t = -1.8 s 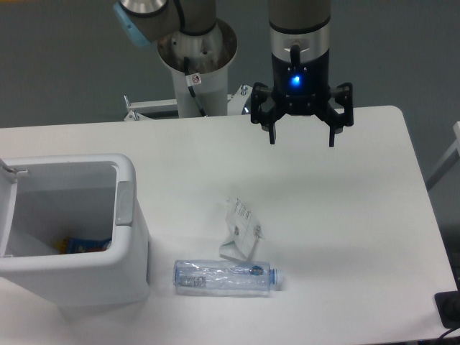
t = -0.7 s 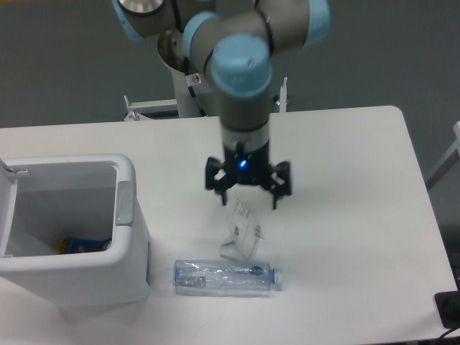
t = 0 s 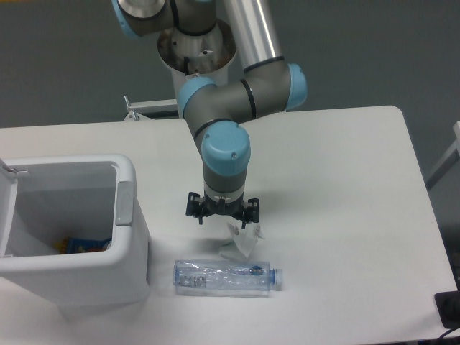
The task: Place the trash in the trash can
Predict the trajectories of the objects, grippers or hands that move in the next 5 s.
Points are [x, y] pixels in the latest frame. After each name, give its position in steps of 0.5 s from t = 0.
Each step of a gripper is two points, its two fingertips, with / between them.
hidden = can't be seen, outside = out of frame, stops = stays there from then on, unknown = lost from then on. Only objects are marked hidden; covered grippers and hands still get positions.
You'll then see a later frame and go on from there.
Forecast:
crumpled white wrapper: [241, 230] [239, 231] [238, 233] [229, 223] [171, 207] [79, 191] [82, 215] [94, 241] stops
gripper: [240, 225]/[202, 221] [225, 229]/[225, 229] [232, 224]/[232, 224] [236, 205]/[236, 205] [191, 163]/[191, 163] [49, 151]/[49, 151] [86, 181]/[23, 159] [151, 183]/[88, 171] [233, 187]/[172, 184] [268, 225]/[227, 241] [270, 227]/[244, 254]

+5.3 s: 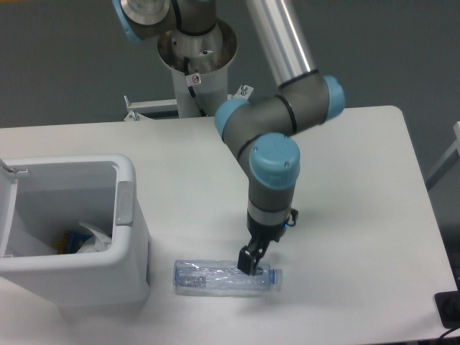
clear plastic bottle: [226, 277] [226, 277] [226, 277] [226, 270] [226, 264] [230, 262] [261, 256] [262, 243] [165, 224] [89, 217] [88, 230]
gripper: [272, 239]/[250, 269] [273, 255]/[256, 288] [267, 263]/[250, 297] [263, 263]/[245, 296] [261, 265]/[247, 291] [261, 266]/[249, 289] [305, 259]/[293, 285] [340, 246]/[315, 264] [197, 233]/[143, 232] [96, 238]/[44, 229] [96, 238]/[25, 223]

